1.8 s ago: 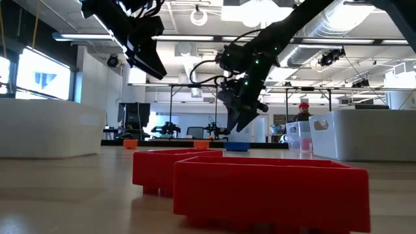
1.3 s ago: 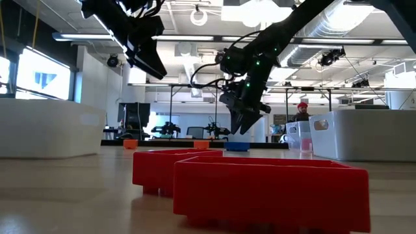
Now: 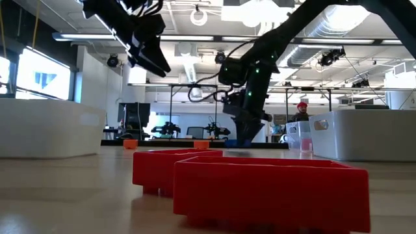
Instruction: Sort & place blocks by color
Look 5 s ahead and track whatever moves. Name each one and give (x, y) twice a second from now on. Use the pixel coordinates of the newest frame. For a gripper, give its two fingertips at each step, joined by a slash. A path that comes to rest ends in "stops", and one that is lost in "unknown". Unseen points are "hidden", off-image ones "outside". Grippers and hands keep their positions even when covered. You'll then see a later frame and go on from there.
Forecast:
blue block: (237, 144) (223, 117) (207, 93) (197, 80) (187, 67) (177, 55) (174, 58) (157, 64) (125, 64) (85, 72) (63, 91)
robot's left gripper: (165, 73)/(169, 70) (167, 71)/(175, 64) (168, 70)/(177, 61) (172, 67)/(181, 56) (174, 64)/(182, 53) (179, 59)/(183, 51) (178, 59)/(181, 56) (157, 75)/(159, 73) (129, 66)/(130, 63) (85, 78)/(86, 75) (65, 88)/(67, 88)
robot's right gripper: (240, 145)/(244, 145) (227, 120)/(230, 120) (212, 97)/(214, 96) (192, 77)/(194, 75) (183, 62)/(184, 59) (182, 60)/(184, 57) (183, 62)/(186, 59) (189, 72)/(192, 67) (193, 78)/(192, 78) (204, 63)/(194, 71) (206, 58)/(196, 67)

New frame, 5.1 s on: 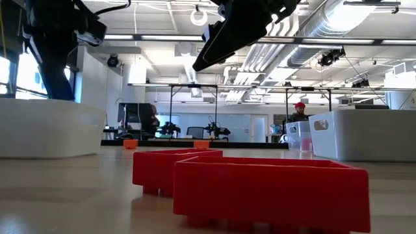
red block: (177, 172) (177, 172) (177, 172) (177, 172) (177, 172) (177, 172) (178, 172) (179, 172) (174, 170) (178, 165) (208, 139)
robot's left gripper: (62, 92)/(64, 91) (53, 103)/(55, 104) (49, 105)/(51, 106) (59, 84)/(60, 80) (71, 72)/(73, 66) (72, 72)/(73, 66) (74, 72)/(75, 66) (76, 72)/(78, 67) (79, 72)/(81, 68) (82, 72)/(82, 68) (99, 66)/(99, 65)
robot's right gripper: (207, 60)/(197, 67) (212, 53)/(199, 62) (224, 46)/(207, 58) (214, 76)/(192, 79) (204, 40)/(175, 46) (202, 85)/(168, 86) (208, 138)/(170, 133) (215, 177)/(175, 168) (204, 182)/(183, 177) (200, 178)/(186, 176) (221, 142)/(215, 139)

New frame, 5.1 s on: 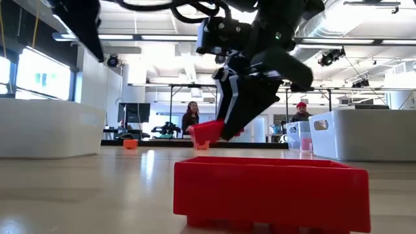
red block: (215, 133) (229, 104) (258, 98) (276, 104) (293, 110) (311, 116) (309, 126) hidden hidden hidden hidden
robot's left gripper: (107, 63)/(108, 63) (142, 46)/(146, 51) (156, 45)/(161, 51) (169, 43)/(174, 48) (165, 50)/(171, 54) (160, 52)/(166, 56) (151, 66)/(156, 70) (152, 73)/(156, 74) (145, 81)/(152, 78) (127, 84)/(136, 80) (100, 73)/(112, 65)
robot's right gripper: (224, 136)/(219, 133) (234, 109)/(233, 105) (263, 102)/(262, 98) (290, 96)/(291, 91) (306, 109)/(309, 106) (312, 118)/(316, 117) (313, 125)/(318, 124) (315, 125)/(322, 123) (302, 114)/(309, 112) (290, 107)/(296, 106) (284, 106)/(290, 105)

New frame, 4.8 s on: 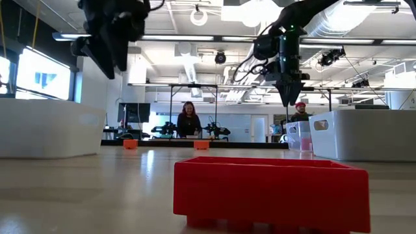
robot's left gripper: (115, 79)/(125, 73) (60, 60)/(77, 48) outside/(1, 59) outside outside outside outside outside outside outside outside
robot's right gripper: (286, 107)/(292, 105) (283, 106)/(288, 105) (280, 105)/(285, 104) (279, 105)/(284, 104) (276, 105)/(281, 104) (276, 105)/(281, 104) (275, 105)/(280, 104) stops

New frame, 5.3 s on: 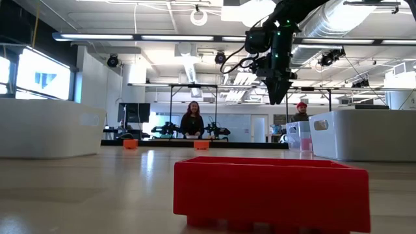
orange block: hidden hidden hidden hidden (84, 77) (173, 80) (210, 65) (233, 45) (257, 25) (264, 16) (266, 21)
robot's left gripper: outside outside outside outside (113, 83)/(109, 84) (181, 85)/(180, 86) (224, 72)/(224, 72) (249, 45)/(250, 45) (259, 28)/(261, 26) (261, 20)/(264, 18) (259, 24)/(262, 22)
robot's right gripper: (272, 104)/(277, 104) (272, 104)/(277, 104) (273, 103)/(276, 103) (273, 89)/(273, 89) (278, 54)/(273, 61) (295, 36)/(287, 45) (299, 31)/(290, 40) (274, 11)/(265, 21) (267, 1)/(259, 12) (266, 14)/(261, 19) (265, 17)/(263, 20)

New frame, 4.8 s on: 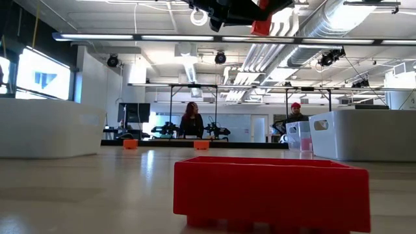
orange block: (263, 17) (269, 28) (295, 58) hidden hidden hidden hidden hidden hidden hidden hidden
robot's left gripper: (260, 22)/(263, 20) (255, 29)/(259, 27) (227, 62)/(233, 63) (203, 82)/(206, 85) (186, 89)/(187, 93) (180, 89)/(179, 94) (172, 90)/(171, 95) (171, 90)/(172, 94) (171, 91)/(172, 94) stops
robot's right gripper: (266, 15)/(263, 18) (268, 24)/(267, 27) (290, 53)/(289, 55) (337, 94)/(337, 94) (382, 116)/(380, 113) (398, 116)/(396, 112) (388, 89)/(384, 88) outside outside outside outside

